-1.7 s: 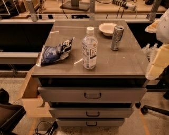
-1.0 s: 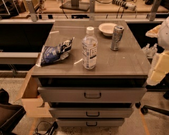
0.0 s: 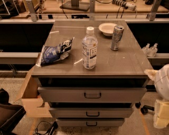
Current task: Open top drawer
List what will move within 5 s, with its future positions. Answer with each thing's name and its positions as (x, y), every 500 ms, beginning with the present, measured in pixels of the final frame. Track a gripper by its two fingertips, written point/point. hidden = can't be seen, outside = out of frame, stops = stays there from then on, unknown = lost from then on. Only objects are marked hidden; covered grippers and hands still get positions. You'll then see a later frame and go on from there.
robot gripper with yellow fingers: (145, 71)/(158, 126) (136, 84)/(148, 133) (130, 89)/(141, 134) (126, 91)/(135, 134) (120, 91)/(127, 134) (113, 91)/(119, 134) (108, 91)/(112, 134) (99, 89)/(100, 133) (98, 88)/(99, 131) (98, 87)/(99, 130) (97, 87)/(98, 130)

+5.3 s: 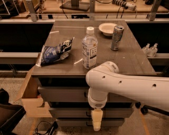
grey drawer with black handle: (92, 91) (92, 92) (92, 95) (92, 95) (92, 96) (92, 96) (93, 95) (92, 97) (93, 97) (93, 99) (93, 100)
robot gripper with yellow fingers: (97, 87)/(97, 130) (95, 91)/(95, 123) (94, 100)/(93, 112) (94, 101)/(93, 111) (94, 102)/(93, 109) (94, 103)/(94, 108) (94, 103)/(94, 108) (95, 104)/(95, 109) (96, 105)/(96, 110) (98, 110)/(98, 115) (100, 110)/(100, 114)

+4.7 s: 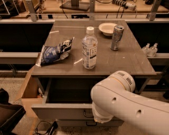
grey drawer with black handle: (93, 100) (93, 101) (93, 101) (93, 101) (93, 101) (93, 101) (93, 101) (93, 102) (93, 103) (94, 109) (94, 115)
robot gripper with yellow fingers: (99, 110)/(98, 115) (101, 109)/(100, 114) (105, 102)/(105, 107) (110, 94)/(111, 98) (114, 92)/(114, 96) (115, 94)/(116, 98) (115, 97)/(116, 101) (115, 102)/(116, 106) (116, 107)/(117, 110) (122, 119)/(123, 122) (127, 134)/(128, 134)

